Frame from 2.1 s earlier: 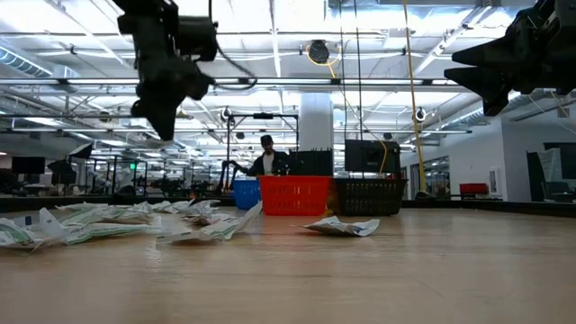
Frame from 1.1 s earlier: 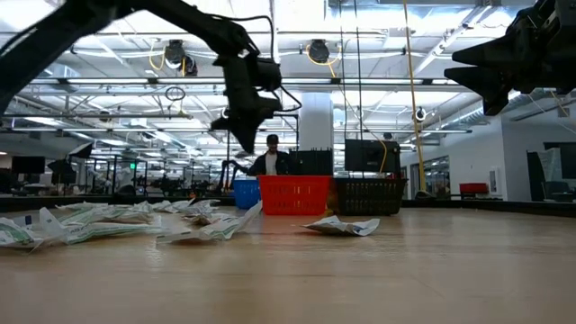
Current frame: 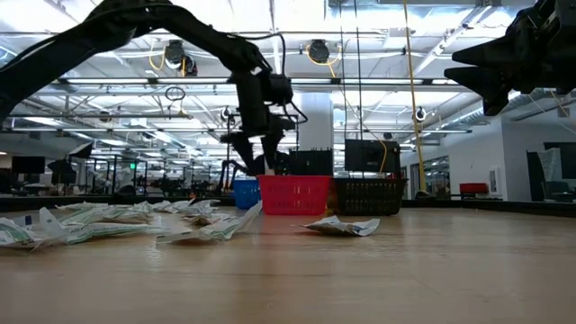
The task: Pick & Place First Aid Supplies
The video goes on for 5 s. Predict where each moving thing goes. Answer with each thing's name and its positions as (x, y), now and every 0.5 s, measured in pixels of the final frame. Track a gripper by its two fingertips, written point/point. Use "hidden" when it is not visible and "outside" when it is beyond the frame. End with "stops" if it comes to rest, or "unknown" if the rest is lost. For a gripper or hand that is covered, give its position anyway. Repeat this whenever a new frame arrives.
white packet with blue mark: (18, 223) (18, 223) (18, 223) (18, 223) (18, 223) (18, 223) (18, 223) (19, 222) (25, 206) (44, 166) (84, 120)
robot's left gripper: (253, 171)/(270, 168) (229, 160)/(246, 160) (215, 161)/(234, 159) (158, 156)/(179, 151) (62, 162)/(83, 159) outside/(24, 149) outside/(4, 205) outside outside (47, 161)/(47, 161) (82, 115)/(82, 115)

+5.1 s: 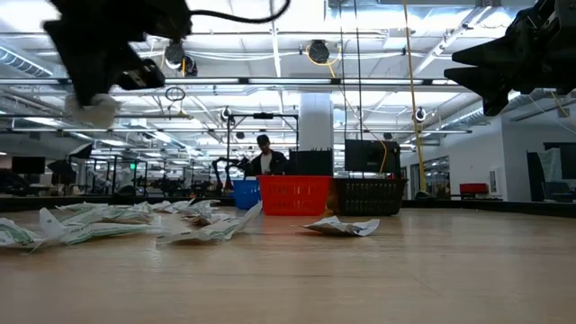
white packet with blue mark: (92, 111) (181, 118) (188, 138) (235, 147) (252, 175) hidden hidden hidden hidden hidden hidden
robot's left gripper: (99, 111)/(99, 111) (180, 119)/(180, 119) (192, 140)/(192, 140) (242, 145)/(242, 145) (253, 181)/(253, 181) (261, 180)/(272, 177) (258, 163)/(271, 156) (263, 156)/(263, 148) (280, 135)/(262, 126) (257, 119)/(218, 109) (246, 142)/(196, 135)

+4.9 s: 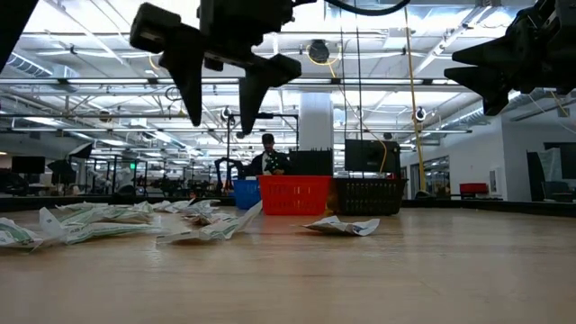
crinkled white first aid packet: (207, 219) (204, 219) (201, 220) (201, 212) (215, 171) (229, 131) (262, 145) (292, 148) (307, 157) hidden hidden
robot's left gripper: (244, 133)/(196, 125) (221, 194)/(169, 190) (212, 218)/(165, 218) (184, 217)/(181, 216) (213, 175)/(213, 175) (237, 133)/(237, 133) (264, 145)/(264, 145) (297, 147)/(297, 147) (310, 165)/(310, 165) (312, 178)/(316, 177) (300, 160)/(315, 153)

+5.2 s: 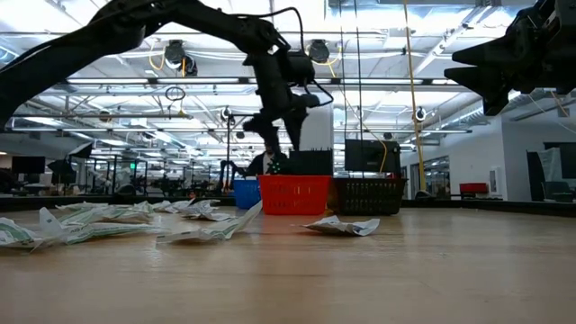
white printed first aid packet: (208, 213) (208, 213) (208, 213) (208, 213) (208, 213) (208, 213) (207, 213) (217, 189) (263, 103) (317, 11) hidden
robot's left gripper: (281, 157)/(298, 151) (264, 142)/(276, 137) (301, 113)/(296, 101) (301, 111)/(299, 95) (247, 165)/(234, 158) (211, 198)/(190, 197) (216, 218)/(196, 218) (211, 218)/(210, 218) (284, 86)/(284, 86) outside outside
robot's right gripper: (452, 69)/(446, 82) (452, 69)/(446, 82) (452, 69)/(447, 82) (452, 69)/(447, 82) (452, 69)/(447, 82) (452, 69)/(446, 82) (452, 69)/(447, 82) (452, 69)/(447, 82) (453, 72)/(446, 79) (453, 27)/(449, 44) (446, 37)/(446, 54)

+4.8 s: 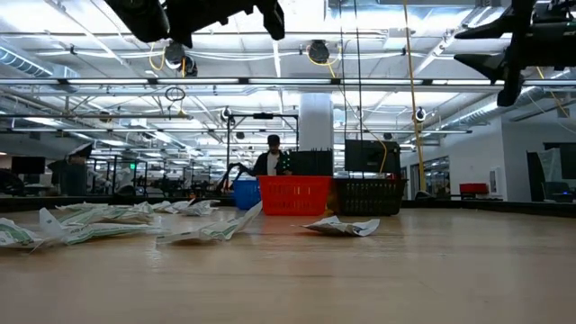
white printed first aid packet: hidden hidden hidden hidden hidden hidden (336, 114) (340, 155) hidden hidden hidden
robot's left gripper: outside outside outside outside outside (312, 4)/outside (266, 37)/(265, 19) (259, 35)/(257, 17) (257, 37)/(254, 19) (231, 82)/(229, 72) (212, 123)/(206, 118)
robot's right gripper: (452, 45)/(453, 62) outside/(409, 14) outside outside outside outside (335, 71)/(335, 71) (350, 155)/(350, 155) (361, 173)/(361, 174) (346, 151)/(351, 152) (339, 99)/(347, 104)

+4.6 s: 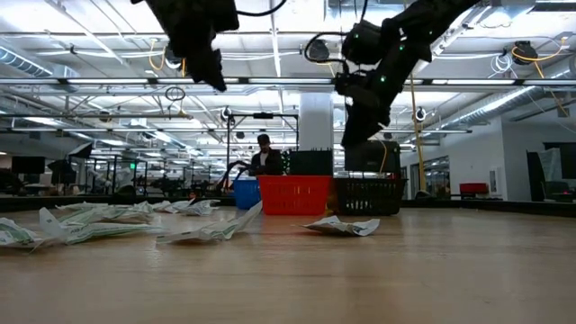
small white printed sachet: (196, 209) (197, 209) (197, 209) (208, 179) (236, 102) (257, 45) (271, 32) (280, 35) (292, 62) (310, 103) hidden
robot's left gripper: (227, 90)/(224, 81) (205, 140)/(198, 134) (193, 202)/(185, 203) (191, 220)/(189, 220) (240, 114)/(240, 114) (252, 40)/(252, 39) (271, 29)/(271, 29) (279, 35)/(279, 34) (278, 44)/(278, 42) (243, 124)/(243, 112) (214, 151)/(216, 145)
robot's right gripper: (345, 143)/(351, 145) (339, 92)/(347, 98) (341, 87)/(348, 93) (341, 87)/(348, 93) (340, 86)/(347, 92) (326, 62)/(331, 73) (304, 2)/(302, 22) (281, 8)/(280, 28) (282, 28)/(282, 28) (329, 114)/(329, 114) (361, 158)/(361, 158)

